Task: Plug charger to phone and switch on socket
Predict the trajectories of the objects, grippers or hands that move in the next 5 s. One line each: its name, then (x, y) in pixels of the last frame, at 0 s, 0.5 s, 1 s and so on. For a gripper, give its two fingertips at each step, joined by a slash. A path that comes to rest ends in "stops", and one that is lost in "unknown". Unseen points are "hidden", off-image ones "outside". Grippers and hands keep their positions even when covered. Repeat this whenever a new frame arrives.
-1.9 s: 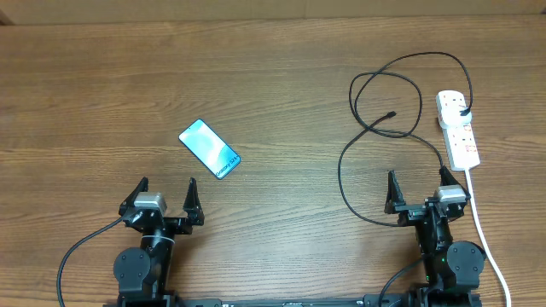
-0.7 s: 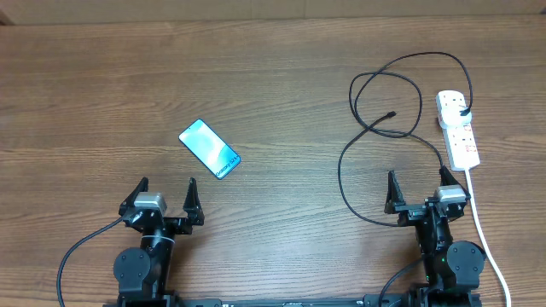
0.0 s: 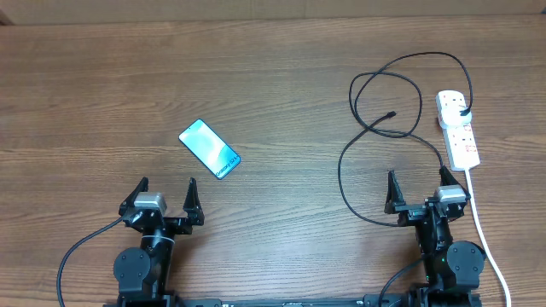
robot's left gripper: (147, 180)/(192, 180) (147, 180)/(192, 180) (145, 180)/(190, 179) (140, 175)/(186, 175) (123, 163)/(174, 160) (147, 135)/(196, 139) (170, 141)/(213, 146) (157, 147)/(199, 134) (148, 133)/(196, 109) (162, 112)/(209, 88) (173, 116)/(217, 92)

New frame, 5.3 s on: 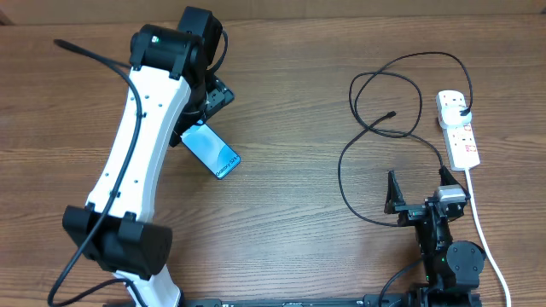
robot's left gripper: (176, 139)/(212, 108) (177, 142)/(204, 108) (188, 156)/(216, 126) (189, 155)/(217, 127) (195, 163)/(222, 136) (194, 160)/(220, 134) (196, 160)/(224, 135) (198, 161)/(226, 137) (199, 162)/(223, 140) (201, 161)/(222, 141) (200, 160)/(225, 145)

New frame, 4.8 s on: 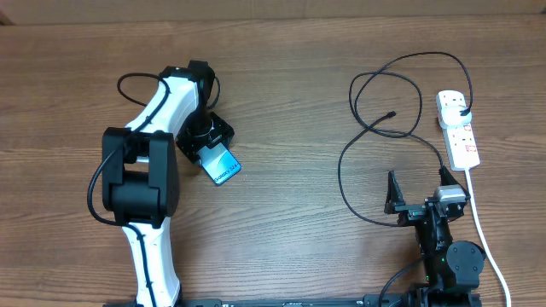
blue-screen smartphone: (212, 154) (225, 143) (257, 143) (265, 140) stops
robot's left gripper: (201, 164)/(224, 147) (218, 152)/(243, 137) (253, 153)/(272, 130) (258, 151)/(276, 127) stops
robot's right gripper: (393, 173)/(441, 168) (393, 173)/(441, 168) (393, 173)/(441, 168) (393, 173)/(441, 168) (375, 180)/(414, 168) (369, 187)/(394, 171) (375, 152)/(400, 140) (309, 121)/(332, 117) (282, 157)/(318, 160) (264, 144)/(298, 148) (255, 143)/(280, 145)

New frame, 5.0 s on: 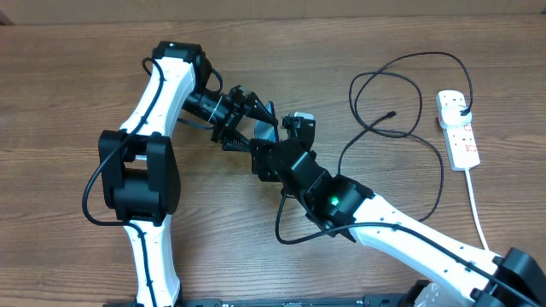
blue-screen smartphone: (266, 136) (266, 136) (264, 134) (260, 138) (298, 122) (315, 115) (294, 117) (268, 131) (247, 140) (245, 139) (243, 138)
robot's left gripper: (260, 147)/(277, 123) (260, 147)/(277, 123) (259, 146)/(276, 122) (256, 150)/(278, 117) (210, 131)/(224, 95) (133, 138)/(168, 116) (203, 158)/(213, 123) (240, 142)/(247, 111) (240, 137)/(244, 116) (240, 131)/(241, 122) (241, 129)/(242, 124)
robot's right gripper: (255, 143)/(280, 145) (259, 138)/(273, 139) (268, 139)/(270, 140) (267, 140)/(267, 140) (329, 129)/(329, 129) (316, 115)/(316, 115) (307, 120)/(307, 120) (277, 136)/(277, 136) (255, 142)/(255, 142) (254, 139)/(254, 139) (253, 137)/(253, 138)

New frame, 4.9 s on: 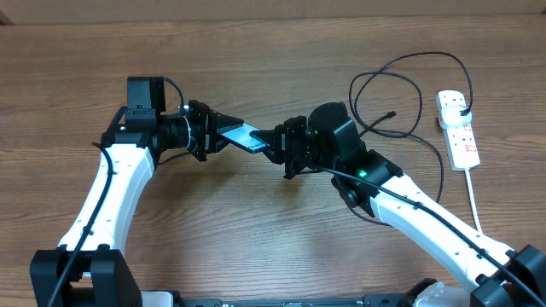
blue-screen smartphone: (243, 137) (242, 141) (241, 145) (255, 133) (264, 134) (264, 134) (264, 134) (264, 133) (259, 121) stops
robot's left gripper: (241, 131)/(242, 122) (242, 126)/(242, 126) (231, 138)/(232, 135) (251, 120)/(252, 120) (264, 124)/(264, 124) (264, 124)/(264, 124) (264, 124)/(264, 124) (264, 124)/(264, 124) (263, 105)/(263, 105) stops
robot's right gripper: (253, 139)/(253, 139) (261, 132)/(265, 149) (316, 159)/(347, 187) (359, 129)/(385, 154) (380, 102)/(394, 116) (373, 116)/(385, 126) (377, 122)/(383, 127) (377, 122)/(377, 122) (378, 91)/(378, 91) (345, 158)/(345, 158) (279, 200)/(280, 200)

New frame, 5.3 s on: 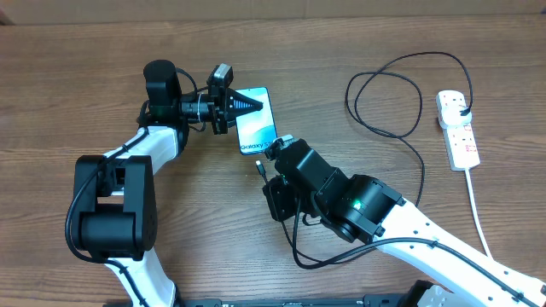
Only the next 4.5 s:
black charger cable plug: (260, 168) (263, 161) (265, 157) (265, 156) (265, 155) (264, 156) (263, 156) (263, 157) (262, 159) (262, 163)
robot's right gripper: (268, 190)/(268, 190) (270, 183)/(270, 183) (271, 181)/(271, 181) (271, 180)/(271, 180) (271, 180)/(271, 180) (270, 179)/(270, 179) (270, 179)/(270, 179) (268, 178)/(268, 178) (265, 177)/(265, 177) (266, 182)/(275, 179)

